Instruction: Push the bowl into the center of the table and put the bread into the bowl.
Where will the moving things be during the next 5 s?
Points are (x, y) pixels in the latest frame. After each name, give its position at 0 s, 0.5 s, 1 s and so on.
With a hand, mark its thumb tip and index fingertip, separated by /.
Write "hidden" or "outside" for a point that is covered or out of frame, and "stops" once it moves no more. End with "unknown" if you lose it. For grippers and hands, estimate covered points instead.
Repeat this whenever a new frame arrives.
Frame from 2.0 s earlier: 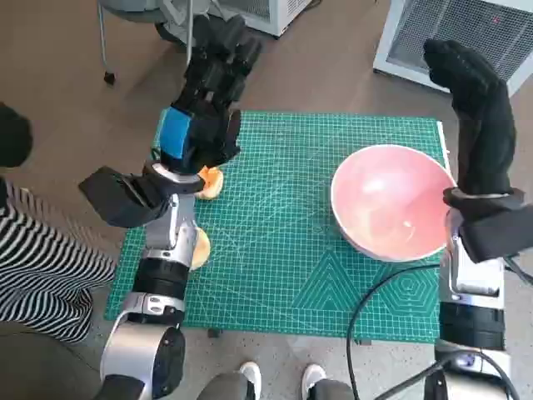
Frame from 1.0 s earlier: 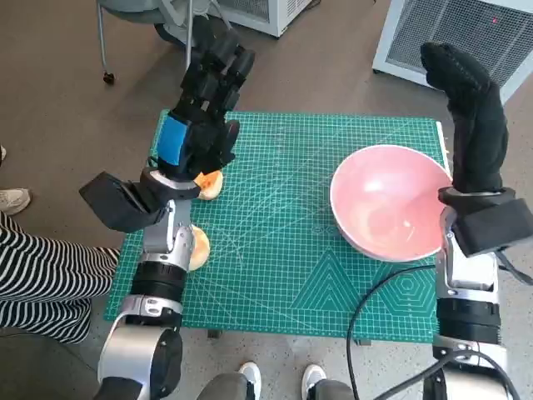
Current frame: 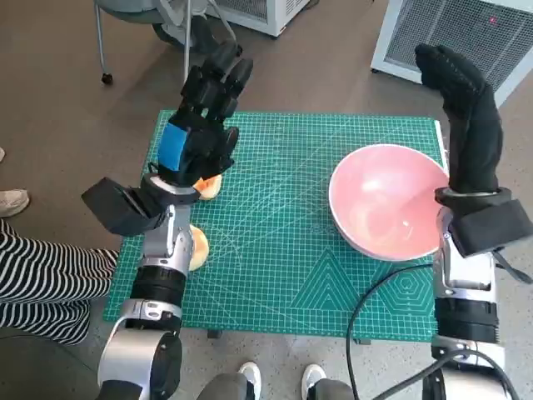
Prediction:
pink bowl: (394, 202) (394, 202) (394, 202) (394, 202) (394, 202) (391, 201) (377, 193) (354, 188) (329, 189) (316, 191) (304, 193)
left robot hand: (234, 131)/(198, 70) (230, 131)/(193, 71) (221, 129)/(182, 70) (220, 130)/(181, 72) (215, 129)/(176, 72) (206, 129)/(166, 72) (192, 129)/(151, 72) (181, 136)/(137, 79) (172, 138)/(122, 82) (170, 139)/(120, 84) (168, 140)/(118, 86)
right robot hand: (488, 87)/(426, 50) (518, 89)/(463, 56) outside outside (531, 159)/(525, 144) (527, 158)/(494, 147) (496, 148)/(457, 140) (467, 143)/(428, 135) (441, 128)/(403, 123) (430, 118)/(392, 114) (419, 107)/(382, 104)

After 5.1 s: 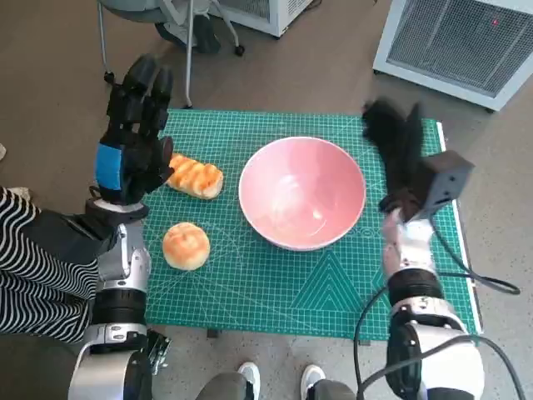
left robot hand: (167, 140)/(117, 87) (195, 127)/(148, 70) (227, 113)/(186, 39) (244, 118)/(221, 32) (225, 127)/(226, 35) (190, 142)/(202, 51) (203, 163)/(227, 87) (209, 176)/(235, 111) (206, 184)/(232, 126) (196, 190)/(220, 134) (189, 193)/(212, 139)
right robot hand: (417, 105)/(380, 102) (463, 83)/(402, 47) (490, 107)/(403, 47) (487, 110)/(398, 54) (485, 112)/(397, 55) (489, 112)/(401, 54) (487, 113)/(402, 55) (487, 110)/(402, 54) (488, 110)/(403, 55) (489, 112)/(405, 58) (490, 114)/(407, 60)

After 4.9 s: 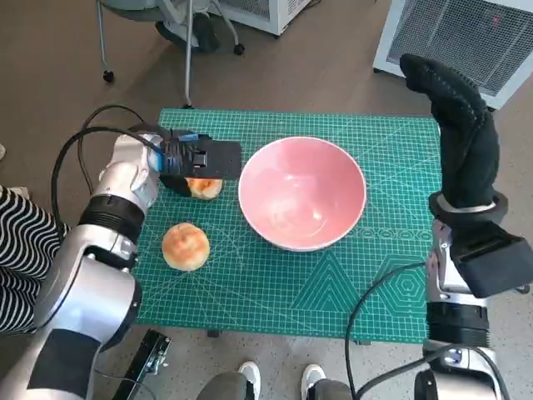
oblong striped bread: (192, 178) (192, 178) (192, 178) hidden (192, 178) (194, 180) (194, 181) (194, 180) (203, 156) (241, 99) (284, 140)
left robot hand: (188, 194)/(212, 140) (192, 189)/(212, 136) (186, 192)/(213, 150) (183, 194)/(208, 159) (182, 196)/(205, 163) (182, 198)/(205, 165) (182, 199)/(205, 166) (182, 196)/(207, 165) (190, 170)/(217, 137) (217, 114)/(254, 72) (263, 154)/(305, 118)
right robot hand: (490, 114)/(406, 60) (491, 113)/(408, 59) (492, 113)/(408, 58) (493, 113)/(409, 58) (493, 113)/(408, 58) (496, 114)/(409, 55) (499, 116)/(412, 57) (502, 117)/(413, 58) (501, 118)/(412, 59) stops

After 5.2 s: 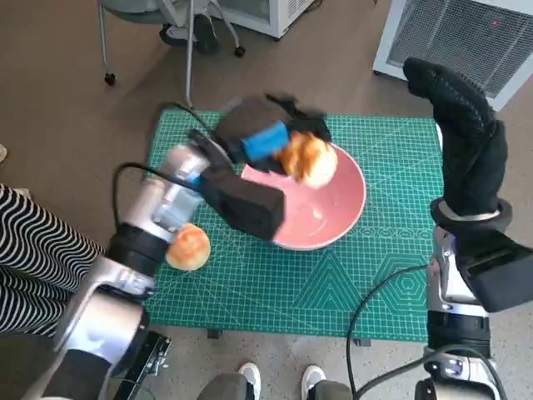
oblong striped bread: (301, 157) (305, 193) (301, 209) stops
round bread bun: (185, 247) (185, 247) (185, 247) (185, 247) (185, 247) (185, 247) (185, 247) (188, 244) (191, 241) (194, 238) (204, 228)
left robot hand: (281, 169)/(326, 136) (286, 202)/(331, 171) (281, 214)/(333, 187) (269, 204)/(331, 149) (212, 191)/(268, 112) (162, 215)/(215, 136) (164, 244)/(218, 173) (169, 246)/(219, 185) (174, 247)/(219, 196) (179, 249)/(220, 208) (186, 240)/(221, 210)
right robot hand: (499, 123)/(410, 64) (498, 127)/(410, 68) (498, 132)/(411, 73) (496, 132)/(410, 73) (497, 132)/(411, 73) (499, 130)/(413, 72) (499, 129)/(413, 72) (503, 129)/(415, 71) (507, 128)/(417, 70) (511, 127)/(419, 69) (514, 127)/(421, 70)

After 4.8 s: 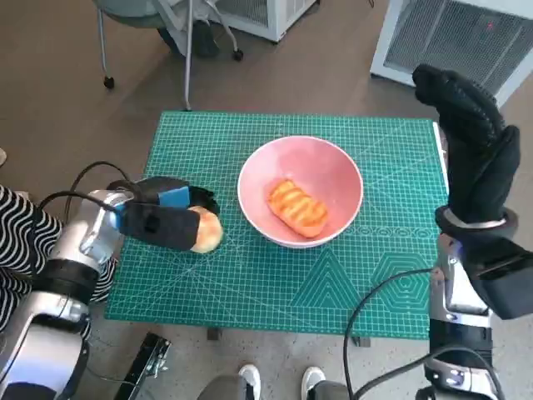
round bread bun: (201, 230) (208, 225) (216, 188) (266, 154) (309, 163) (320, 176) stops
left robot hand: (183, 243)/(217, 212) (189, 236)/(227, 207) (193, 197)/(236, 166) (241, 166)/(285, 131) (287, 174)/(332, 142) (296, 188)/(345, 154) (296, 172)/(339, 118) (291, 136)/(320, 49) (259, 108)/(255, 24) (248, 115)/(233, 34) (250, 118)/(229, 37)
right robot hand: (513, 128)/(421, 71) (515, 125)/(422, 68) (517, 127)/(425, 69) (520, 127)/(428, 69) (522, 130)/(430, 71) (528, 132)/(436, 72) (531, 132)/(440, 69) (531, 130)/(444, 64) (531, 112)/(437, 50) (525, 100)/(429, 38) (519, 98)/(425, 38)

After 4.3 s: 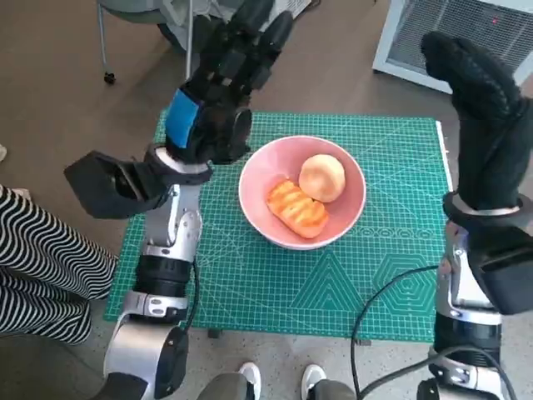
left robot hand: (247, 113)/(234, 33) (249, 117)/(231, 36) (252, 120)/(227, 38) (255, 123)/(224, 41) (253, 123)/(222, 40) (252, 124)/(222, 41) (251, 127)/(222, 44) (249, 132)/(219, 49) (246, 140)/(213, 58) (247, 148)/(211, 67) (246, 152)/(207, 73)
right robot hand: (528, 101)/(431, 38) (521, 99)/(426, 38) (515, 96)/(422, 38) (508, 94)/(418, 38) (508, 95)/(419, 39) (506, 94)/(418, 40) (499, 91)/(416, 42) (494, 86)/(413, 42) (485, 78)/(408, 41) (466, 73)/(396, 42) (449, 72)/(385, 47)

